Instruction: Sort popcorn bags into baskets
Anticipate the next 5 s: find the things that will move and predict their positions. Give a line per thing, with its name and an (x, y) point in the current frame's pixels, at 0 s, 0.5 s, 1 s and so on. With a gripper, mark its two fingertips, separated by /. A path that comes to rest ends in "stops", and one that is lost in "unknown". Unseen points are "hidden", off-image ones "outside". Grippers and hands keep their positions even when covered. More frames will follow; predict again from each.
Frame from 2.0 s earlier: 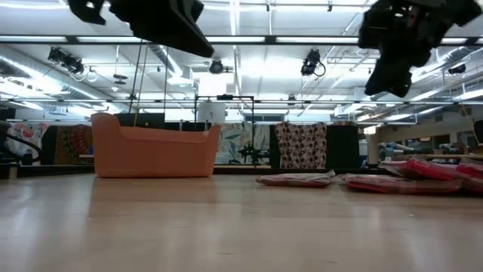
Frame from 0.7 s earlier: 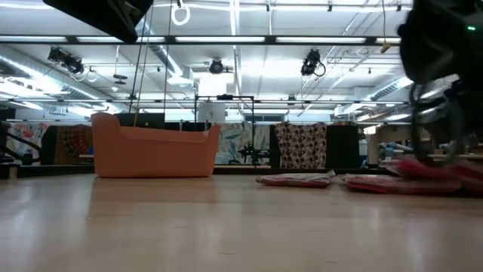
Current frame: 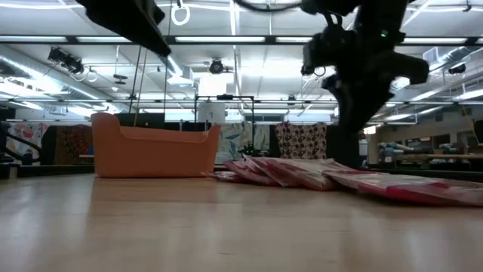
red popcorn bag: (267, 173) (267, 173) (267, 173) (269, 173) (271, 172) (278, 172) (269, 140) (223, 119) (175, 112) (164, 115) (151, 125)
red popcorn bag: (411, 188) (411, 188) (411, 188) (416, 188) (421, 189) (432, 189) (442, 189) (448, 190) stops
red popcorn bag: (318, 174) (318, 174) (318, 174) (323, 174) (327, 175) (338, 176) (353, 176) (361, 178) stops
red popcorn bag: (291, 172) (291, 172) (291, 172) (293, 173) (296, 173) (304, 173) (314, 168) (315, 173) (311, 181) stops
robot's left gripper: (167, 53)/(166, 52) (214, 104)/(214, 101) (237, 128)/(243, 122) (246, 151)/(253, 146) (249, 168)/(256, 161) (257, 164)/(261, 159) (261, 139)/(261, 139) (204, 93)/(204, 93) (162, 96)/(162, 96) (151, 96)/(151, 96) (137, 110)/(137, 110)
robot's right gripper: (349, 142)/(346, 141) (369, 150)/(366, 149) (352, 95)/(350, 98) (359, 53)/(357, 58) (363, 29)/(360, 34) (362, 31)/(359, 36) (361, 29)/(358, 35) stops

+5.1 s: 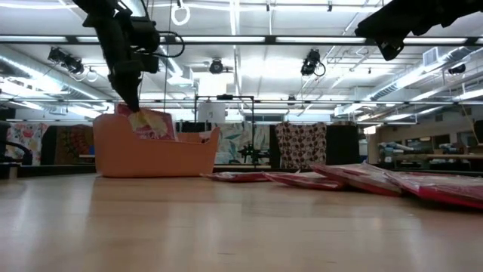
red popcorn bag: (148, 127) (148, 136) (151, 151) (153, 159) hidden hidden hidden hidden hidden hidden hidden
red popcorn bag: (251, 177) (251, 177) (251, 177) (251, 177) (251, 177) (251, 177) (251, 177) (248, 164) (239, 134) (223, 105) (184, 97)
robot's left gripper: (136, 113)/(137, 113) (131, 121)/(131, 121) (120, 119)/(122, 121) (168, 109)/(170, 108) (215, 109)/(219, 108) (244, 139)/(252, 144) (255, 157)/(263, 167) (243, 175)/(247, 184) (238, 163)/(239, 164) (213, 85)/(214, 85) (173, 86)/(174, 86)
robot's right gripper: (358, 29)/(355, 35) (358, 29)/(355, 35) (358, 29)/(355, 35) (358, 29)/(355, 35) (357, 28)/(354, 33) (356, 28)/(353, 33) (355, 26)/(353, 31) (355, 25)/(352, 30) (352, 16)/(349, 21) outside outside

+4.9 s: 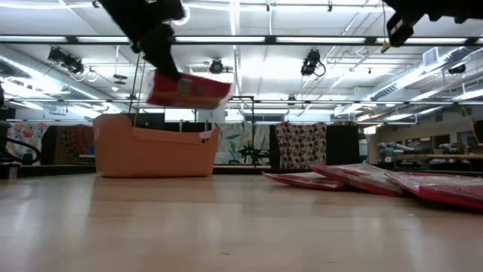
red popcorn bag: (189, 91) (167, 121) (159, 138) (158, 145) stops
red popcorn bag: (448, 190) (448, 190) (448, 190) (448, 190) (448, 190) (448, 190) (448, 190) (448, 190) (417, 188) (365, 185) (313, 182)
red popcorn bag: (362, 179) (362, 179) (362, 179) (362, 179) (362, 179) (362, 179) (362, 179) (362, 179) (353, 178) (338, 176) (323, 174)
red popcorn bag: (311, 181) (311, 181) (311, 181) (311, 181) (311, 181) (311, 181) (311, 181) (311, 181) (309, 180) (305, 178) (300, 177)
robot's left gripper: (180, 79)/(180, 79) (156, 112)/(156, 113) (139, 131)/(140, 132) (156, 115)/(160, 118) (184, 86)/(183, 84) (182, 55)/(175, 48) (180, 63)/(174, 53) (176, 77)/(170, 68) (176, 77)/(171, 68) (177, 76)/(171, 68) (174, 83)/(168, 74)
robot's right gripper: outside outside/(388, 4) (404, 11)/(398, 18) (397, 21)/(392, 28) (371, 57)/(369, 62) (351, 88)/(350, 93) (354, 124)/(353, 126) (444, 155)/(438, 157) (461, 200)/(451, 197) (294, 164)/(294, 164) (312, 165)/(301, 158)

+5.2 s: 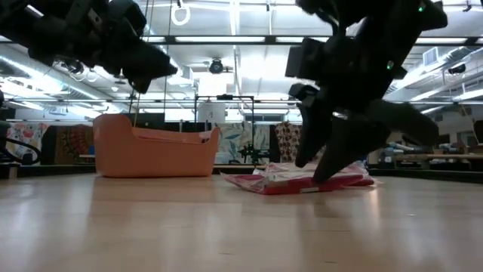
red popcorn bag: (292, 181) (294, 181) (285, 172) (239, 112) (198, 84) (185, 72) (162, 76) (147, 119) (151, 132) (156, 138) (156, 138)
robot's left gripper: (176, 72)/(171, 63) (172, 63)/(167, 56) (162, 46)/(156, 37) (155, 38)/(148, 30) (142, 26)/(133, 16) (104, 4)/outside outside outside (99, 10)/outside (96, 29)/(77, 15) (103, 42)/(88, 29)
robot's right gripper: (318, 181)/(301, 167) (325, 192)/(314, 183) (305, 174)/(304, 173) (252, 97)/(252, 97) (209, 76)/(209, 76) (196, 64)/(196, 64) (174, 70)/(174, 70) (152, 107)/(153, 106) (149, 114)/(150, 109) (200, 94)/(201, 90) (274, 117)/(274, 117)

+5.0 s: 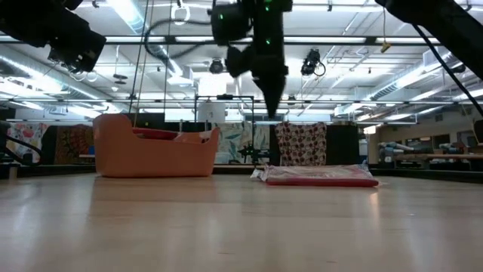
red popcorn bag: (318, 176) (318, 176) (324, 177) (314, 170) (280, 168) (237, 172) (211, 174) stops
robot's left gripper: (103, 42)/(88, 29) (102, 47)/(87, 34) (102, 48)/(86, 35) (102, 48)/(86, 35) (105, 49)/(91, 38) (106, 49)/(92, 38) (107, 50)/(94, 39) (108, 50)/(95, 39) stops
robot's right gripper: (274, 117)/(274, 117) (306, 155)/(305, 155) (321, 175)/(320, 176) (318, 168)/(318, 168) (267, 116)/(267, 116) (223, 94)/(224, 94) (209, 83)/(210, 83) (212, 122)/(211, 117) (208, 151)/(207, 142) (217, 164)/(214, 153) (206, 176)/(203, 164)

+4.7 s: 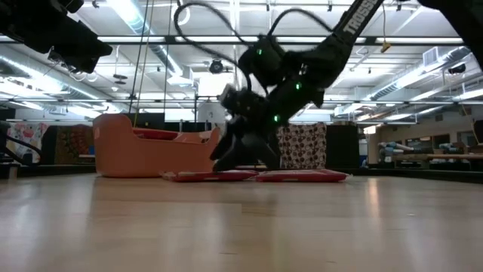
red popcorn bag: (210, 176) (209, 176) (200, 154) (191, 120) (178, 85) (160, 99) (156, 121) (155, 130) stops
robot's left gripper: (110, 51)/(98, 41) (110, 51)/(98, 41) (110, 51)/(98, 41) (110, 51)/(98, 41) (120, 25)/(109, 14) (110, 10)/outside (118, 10)/outside (118, 14)/(104, 1) (118, 15)/(103, 2) (115, 26)/(101, 14) (115, 30)/(101, 17)
robot's right gripper: (214, 171)/(211, 160) (210, 178)/(208, 168) (215, 178)/(215, 177) (193, 106)/(193, 106) (179, 67)/(179, 67) (161, 85)/(161, 85) (151, 117)/(151, 115) (166, 107)/(167, 101) (231, 124)/(231, 121) (271, 147)/(269, 143) (289, 168)/(287, 164)

